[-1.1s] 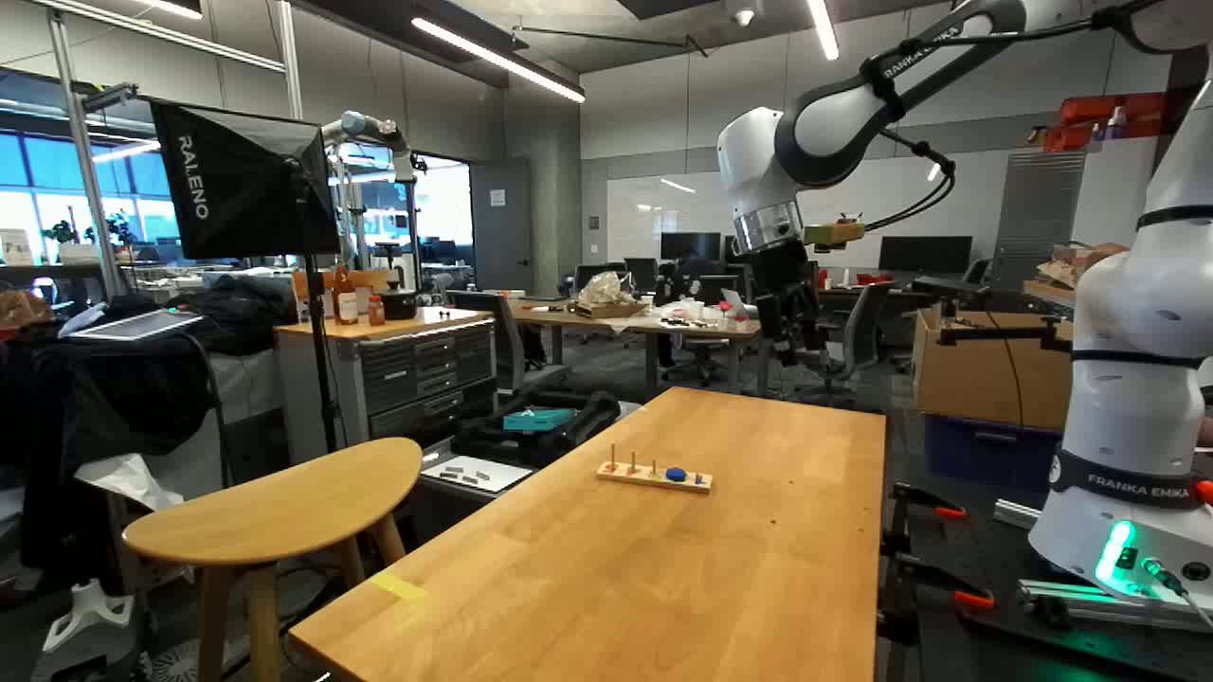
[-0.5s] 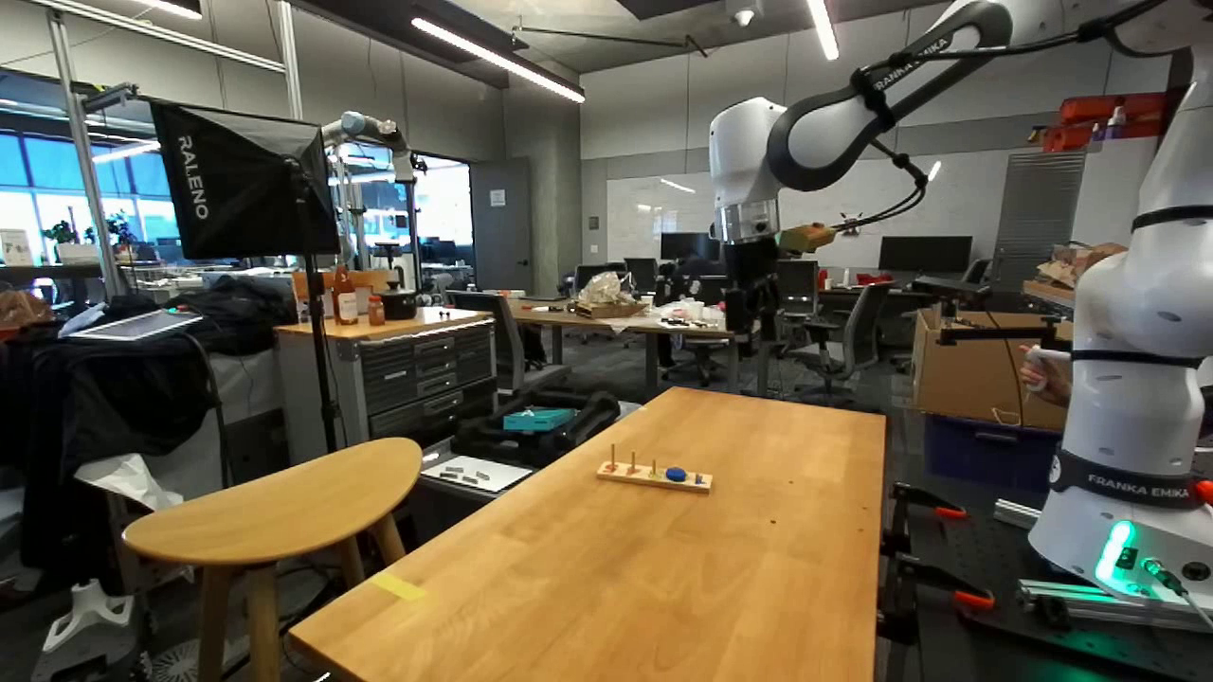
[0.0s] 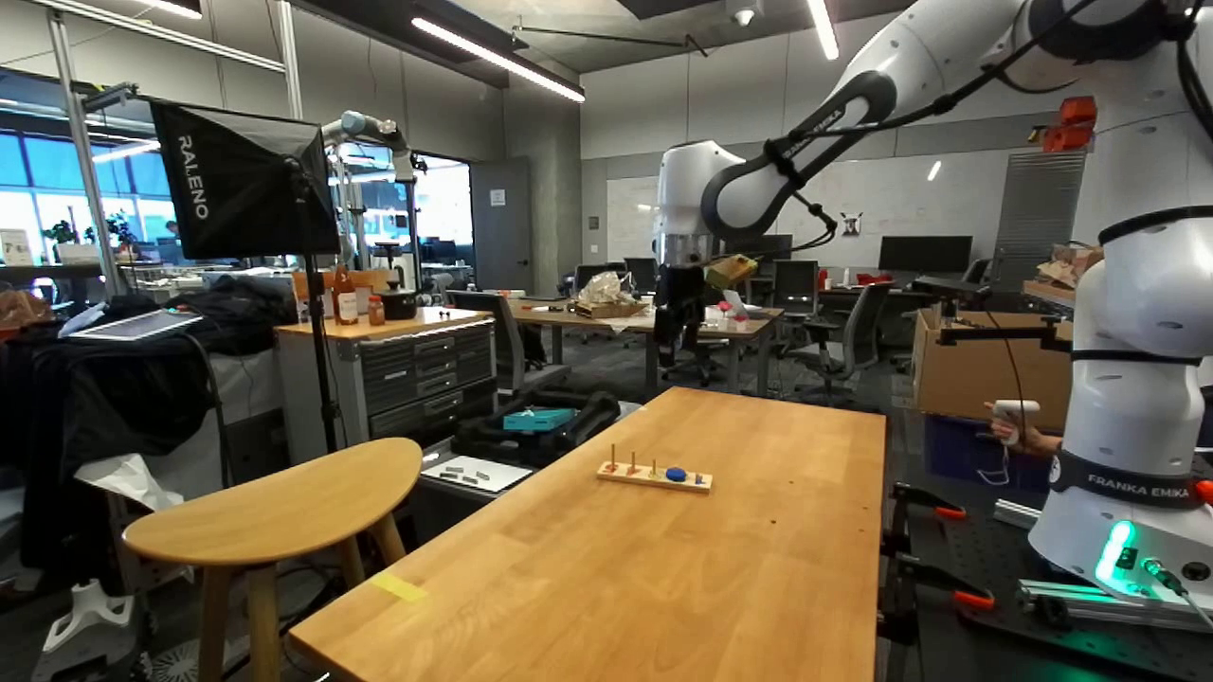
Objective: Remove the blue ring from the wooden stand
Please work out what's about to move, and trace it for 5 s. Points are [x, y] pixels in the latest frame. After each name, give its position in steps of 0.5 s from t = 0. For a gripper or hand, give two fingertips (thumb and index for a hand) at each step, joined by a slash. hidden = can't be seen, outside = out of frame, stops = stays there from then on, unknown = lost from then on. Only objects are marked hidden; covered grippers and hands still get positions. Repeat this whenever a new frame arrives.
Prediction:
blue ring: [675, 474] [675, 474] [675, 474] [675, 474] [675, 474] [675, 474] [675, 473] [672, 466] [670, 445] [693, 438] [711, 457]
human hand: [1004, 421]/[991, 422] [1010, 314]/[997, 319] [996, 320]/[983, 326] [980, 334]/[968, 341] [966, 347]/[955, 354] [963, 347]/[952, 354] [968, 346]/[956, 353] [989, 342]/[977, 348] [1014, 349]/[1003, 356] [1001, 363]/[988, 371] [993, 356]/[982, 366]
gripper: [690, 347]/[669, 364] [696, 389]/[677, 408] [705, 405]/[687, 426] [712, 437]/[693, 458] [703, 455]/[683, 476] [689, 456]/[669, 476] [686, 469]/[674, 480] [682, 469]/[673, 478] [674, 440]/[664, 448] [707, 429]/[695, 437] [719, 449]/[701, 463]

